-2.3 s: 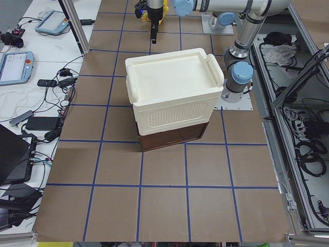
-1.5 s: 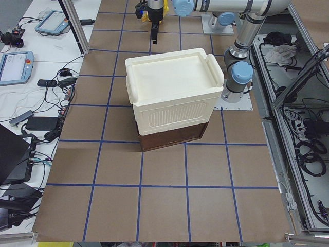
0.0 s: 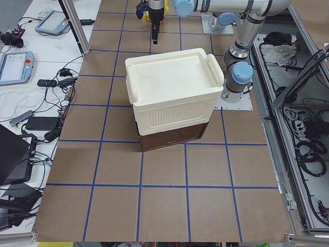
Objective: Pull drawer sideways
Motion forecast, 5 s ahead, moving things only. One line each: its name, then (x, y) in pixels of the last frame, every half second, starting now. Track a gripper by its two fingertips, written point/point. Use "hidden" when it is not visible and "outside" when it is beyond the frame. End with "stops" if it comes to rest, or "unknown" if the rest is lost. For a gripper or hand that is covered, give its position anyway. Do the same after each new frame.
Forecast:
black robot gripper: (155, 44)/(155, 40) (154, 47)/(154, 43) (152, 50)/(152, 46) (150, 58)/(150, 54) (148, 67)/(148, 62) (146, 75)/(146, 71) (146, 79)/(146, 74) (145, 82)/(145, 77) (146, 83)/(146, 79) stops

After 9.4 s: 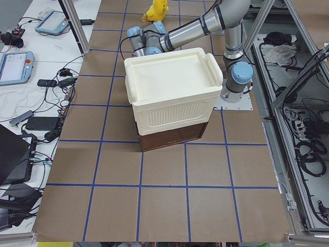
black robot gripper: (147, 82)/(147, 81) (146, 81)/(146, 80) (146, 80)/(146, 79) (145, 79)/(145, 78) (145, 78)/(145, 77) (146, 78)/(146, 76) (147, 77)/(147, 75) (147, 76)/(147, 74) (147, 75)/(147, 73) stops

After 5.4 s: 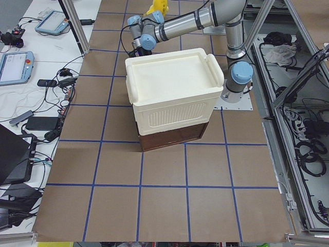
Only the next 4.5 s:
black robot gripper: (147, 72)/(147, 70) (147, 71)/(147, 68) (147, 70)/(147, 67) (146, 68)/(146, 65) (146, 66)/(146, 62) (146, 61)/(146, 57) (145, 51)/(145, 47) (143, 41)/(143, 37) (145, 38)/(145, 33) (149, 40)/(149, 36)

